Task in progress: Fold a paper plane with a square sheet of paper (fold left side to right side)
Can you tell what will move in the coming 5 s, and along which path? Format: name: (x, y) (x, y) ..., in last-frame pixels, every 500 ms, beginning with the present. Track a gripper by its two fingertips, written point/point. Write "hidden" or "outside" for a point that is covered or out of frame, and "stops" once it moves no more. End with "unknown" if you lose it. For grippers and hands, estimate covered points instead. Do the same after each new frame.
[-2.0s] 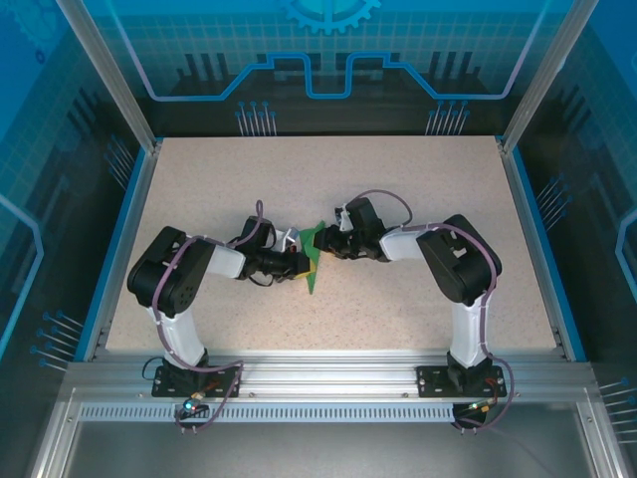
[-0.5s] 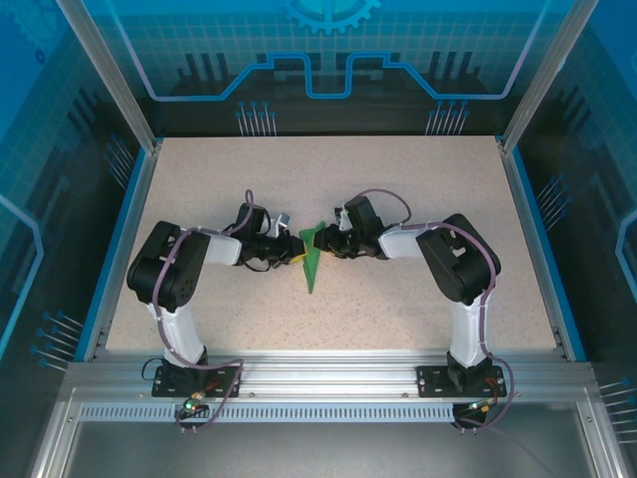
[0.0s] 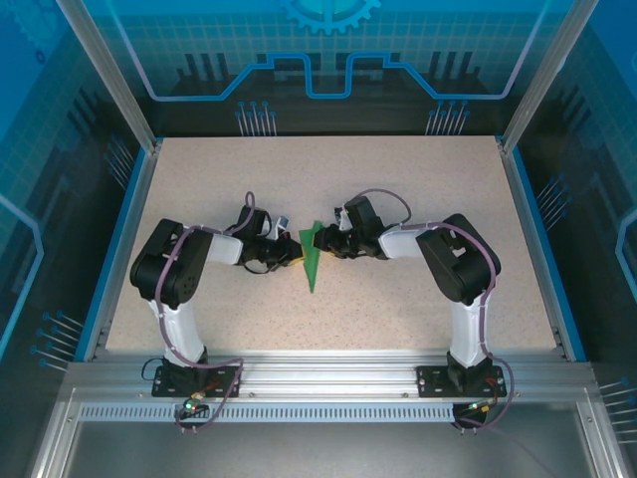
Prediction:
robot's left gripper: (304, 256)/(304, 256) (305, 256)/(305, 256) (305, 256)/(305, 256) (304, 256)/(304, 256) (304, 256)/(304, 256) (298, 254)/(304, 249) (309, 259)/(311, 258) (315, 267)/(316, 267) (312, 273)/(313, 272) stops

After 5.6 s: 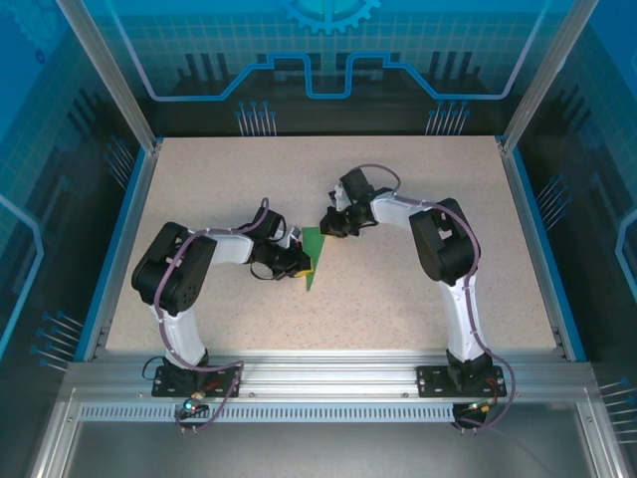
robot's right gripper: (322, 233)/(323, 233) (332, 216)/(334, 217) (328, 231)/(330, 231) (312, 255)/(313, 256) (313, 257)/(314, 258) (319, 244)/(320, 244) (325, 232)/(326, 232) (314, 231)/(316, 232) (312, 244)/(313, 245) stops

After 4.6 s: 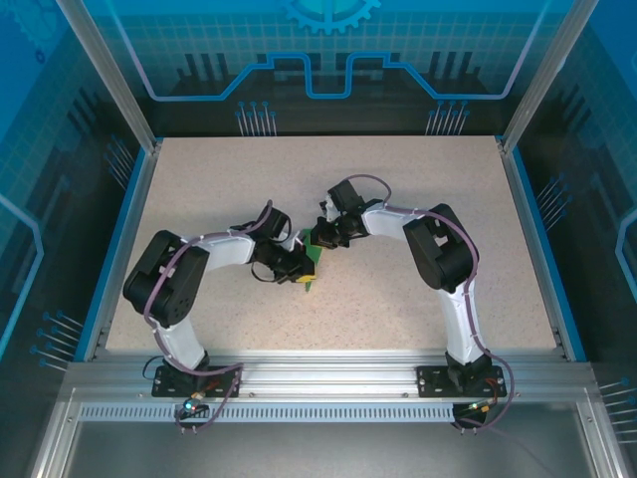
robot's left gripper: (314, 277)/(315, 277) (314, 282)/(314, 281) (312, 283)/(312, 282) (310, 283)/(311, 283) (307, 286)/(307, 286) (303, 292)/(303, 292) (295, 300)/(295, 300) (300, 278)/(301, 278) (300, 288)/(301, 288) (297, 294)/(297, 294) (287, 284)/(291, 282)
robot's right gripper: (312, 244)/(313, 245) (312, 245)/(313, 245) (312, 245)/(314, 245) (312, 245)/(314, 246) (313, 247)/(314, 247) (313, 249)/(314, 249) (312, 249)/(314, 250) (312, 249)/(314, 250) (312, 249)/(314, 250) (313, 249)/(314, 250) (314, 235)/(327, 236)

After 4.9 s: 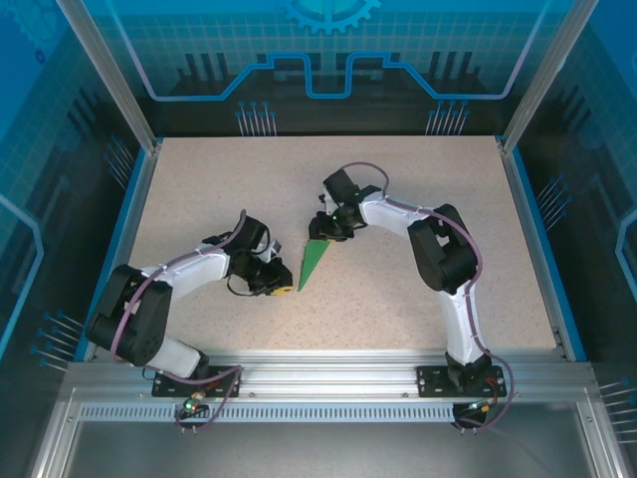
green paper plane: (316, 250) (315, 250) (315, 252) (318, 261) (327, 273) (336, 271) (337, 270) (340, 267) (342, 264) (351, 245) (362, 219)
robot's left gripper: (288, 289)/(292, 287) (260, 259)/(276, 253) (255, 259)/(272, 251) (249, 252)/(269, 243) (249, 249)/(269, 240) (248, 250)/(272, 239) (248, 243)/(277, 230) (247, 244)/(277, 230) (247, 244)/(277, 230) (247, 245)/(277, 232) (249, 248)/(279, 235)
robot's right gripper: (313, 238)/(324, 239) (306, 238)/(330, 241) (316, 250)/(322, 251) (319, 247)/(319, 247) (350, 269)/(350, 269) (353, 262)/(368, 262) (328, 285)/(353, 279) (331, 287)/(346, 283) (340, 286)/(342, 286) (357, 234)/(359, 234) (360, 237)/(362, 237)

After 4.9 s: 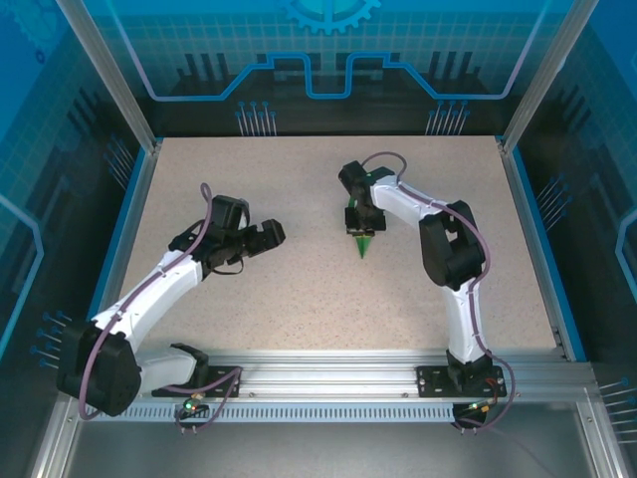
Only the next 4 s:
robot's left gripper: (248, 247)/(278, 235) (250, 247)/(280, 234) (251, 246)/(281, 234) (251, 244)/(280, 231) (224, 224)/(255, 209) (196, 224)/(232, 215) (214, 222)/(248, 225) (212, 226)/(244, 228) (211, 224)/(243, 225)
robot's right gripper: (360, 236)/(362, 236) (359, 239)/(363, 239) (360, 241)/(366, 241) (358, 236)/(372, 235) (398, 213)/(437, 212) (428, 236)/(464, 239) (416, 224)/(451, 222) stops

